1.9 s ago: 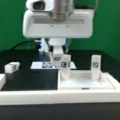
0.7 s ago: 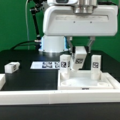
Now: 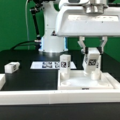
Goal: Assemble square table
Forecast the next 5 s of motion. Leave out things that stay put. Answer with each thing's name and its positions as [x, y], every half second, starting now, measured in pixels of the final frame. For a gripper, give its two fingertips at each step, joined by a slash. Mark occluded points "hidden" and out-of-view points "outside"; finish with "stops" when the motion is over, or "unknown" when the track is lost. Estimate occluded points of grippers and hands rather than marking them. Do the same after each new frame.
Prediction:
white table leg: [91, 60] [94, 61] [99, 62] [102, 63] [103, 64] [105, 66] [105, 68] [105, 70] [106, 71] [107, 72] [107, 73]
gripper: [88, 54]/[98, 53] [94, 53]/[104, 53] [95, 53]/[105, 52] [98, 55]/[108, 54] [100, 55]/[110, 55] [100, 57]/[110, 56] [100, 59]/[110, 58] [103, 61]/[112, 60] [103, 64]/[112, 63] [103, 65]/[112, 64] [102, 65]/[113, 65]

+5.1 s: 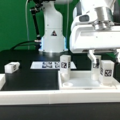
gripper: [99, 65]/[116, 64] [97, 63]/[118, 63] [96, 60]/[117, 59] [95, 63]/[117, 61] [94, 65]/[116, 63] [96, 68]/[116, 66] [101, 67]/[111, 66] [101, 67]/[111, 67] [102, 66]/[111, 68] [104, 66]/[111, 68] [104, 66]/[111, 68]

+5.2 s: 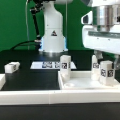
gripper: [103, 65]/[116, 68] [99, 67]/outside [100, 68]/outside [99, 68]/outside [105, 68]/[114, 67] [103, 68]/[114, 67] [102, 67]/[111, 69] [102, 67]/[110, 69] [100, 66]/[114, 70] [97, 68]/[119, 70] [97, 69]/[119, 69]

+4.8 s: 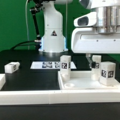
gripper: [96, 68]/[119, 69] [98, 69]/outside [99, 71]/[119, 68] [104, 70]/[113, 69] [104, 70]/[113, 69] [103, 70]/[113, 70] [104, 69]/[112, 71] [105, 69]/[110, 71] [105, 69]/[110, 71] [101, 68]/[118, 72] [99, 69]/outside

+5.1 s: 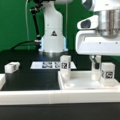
gripper: [100, 69]/outside [98, 71]/outside [101, 71]/[113, 70] [102, 71]/[112, 71] [103, 70]/[112, 72] [104, 70]/[111, 72] [105, 70]/[110, 72] [106, 70]/[111, 72] [101, 70]/outside [99, 71]/outside [99, 72]/outside

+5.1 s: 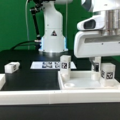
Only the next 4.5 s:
gripper: [99, 72]/outside [104, 71]/[114, 71] [103, 71]/[113, 71] [103, 70]/[112, 72] [103, 70]/[109, 72] [105, 70]/[110, 73] [101, 69]/[117, 73] [98, 70]/[119, 72] [98, 71]/outside [97, 72]/[119, 70]

